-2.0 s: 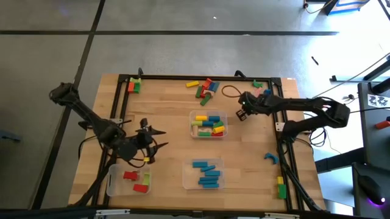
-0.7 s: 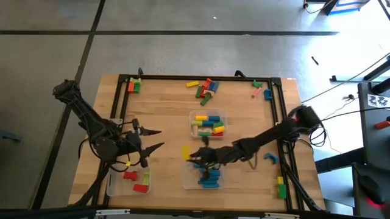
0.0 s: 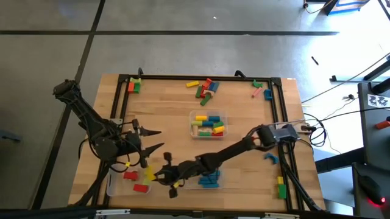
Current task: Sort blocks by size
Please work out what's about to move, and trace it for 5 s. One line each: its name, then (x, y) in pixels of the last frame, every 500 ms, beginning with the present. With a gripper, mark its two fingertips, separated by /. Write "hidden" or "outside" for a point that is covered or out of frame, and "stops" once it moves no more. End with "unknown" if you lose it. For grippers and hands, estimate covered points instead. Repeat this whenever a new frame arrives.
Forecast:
yellow arch block: (150, 173) (142, 175) (143, 177) (141, 179) stops
robot's right gripper: (152, 179)/(151, 176) (143, 182)/(143, 180) (145, 184)/(144, 176) (149, 184)/(148, 175) (162, 187)/(160, 178) (188, 187)/(185, 179) (214, 177)/(214, 169) (250, 161)/(253, 154) (264, 162)/(269, 153) (269, 163)/(274, 154) (270, 161)/(272, 155)

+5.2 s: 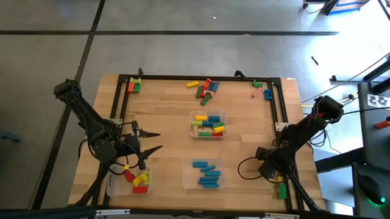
blue arch block: hidden hidden hidden (224, 174) (195, 177) (174, 170) (161, 172) (148, 174) (143, 174) (140, 173) (138, 174)
robot's right gripper: (270, 160)/(271, 158) (267, 163)/(268, 161) (253, 172)/(253, 170) (222, 173)/(222, 171) (191, 176)/(191, 174) (167, 170)/(167, 168) (149, 174)/(149, 172) (141, 174)/(141, 172) (142, 178)/(142, 169) (148, 185)/(147, 175) (158, 186)/(157, 178)

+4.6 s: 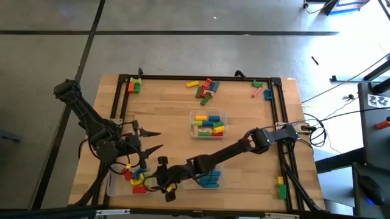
robot's right gripper: (150, 186)/(149, 176) (161, 184)/(159, 176) (190, 158)/(190, 151) (224, 117)/(229, 112) (241, 96)/(248, 94) (253, 90)/(259, 91) (255, 91)/(261, 92) (253, 92)/(259, 93) (253, 94)/(258, 95) (255, 95)/(256, 95) (251, 99)/(253, 98)

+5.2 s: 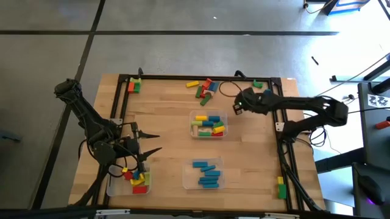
pink stick block: hidden (219, 137) (214, 154) (203, 179) (195, 180) (189, 178) stops
robot's right gripper: (245, 102)/(248, 101) (224, 127)/(225, 125) (219, 160)/(219, 157) (205, 183)/(204, 179) (202, 182)/(202, 177) (204, 174)/(204, 163) (225, 126)/(229, 118) (254, 98)/(261, 94) (260, 96)/(268, 94) (262, 93)/(266, 92) (268, 93)/(269, 92)

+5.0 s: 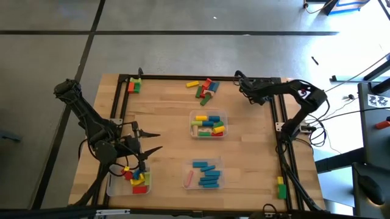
blue notched block: (268, 94) (268, 96) (268, 97) (268, 97) (268, 100) (268, 104) hidden (255, 113) (250, 112) (242, 111) (233, 109)
robot's right gripper: (268, 93)/(269, 92) (266, 96)/(266, 96) (262, 100)/(263, 100) (268, 96)/(268, 96) (265, 100)/(265, 100) (259, 108)/(259, 108) (254, 112)/(254, 112) (249, 114)/(257, 109) (247, 114)/(254, 109) (247, 111)/(251, 109) (239, 106)/(243, 103)

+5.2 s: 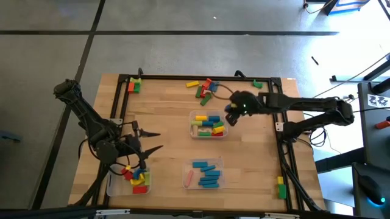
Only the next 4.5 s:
blue notched block: (230, 108) (205, 136) (182, 151) (160, 162) (152, 165) (145, 169) (142, 170) stops
robot's right gripper: (227, 110)/(230, 107) (200, 138)/(201, 132) (185, 155)/(185, 149) (156, 166)/(156, 160) (139, 173)/(139, 166) (139, 177)/(139, 165) (150, 179)/(149, 167) (172, 164)/(171, 153) (196, 122)/(198, 112) (212, 94)/(216, 87)

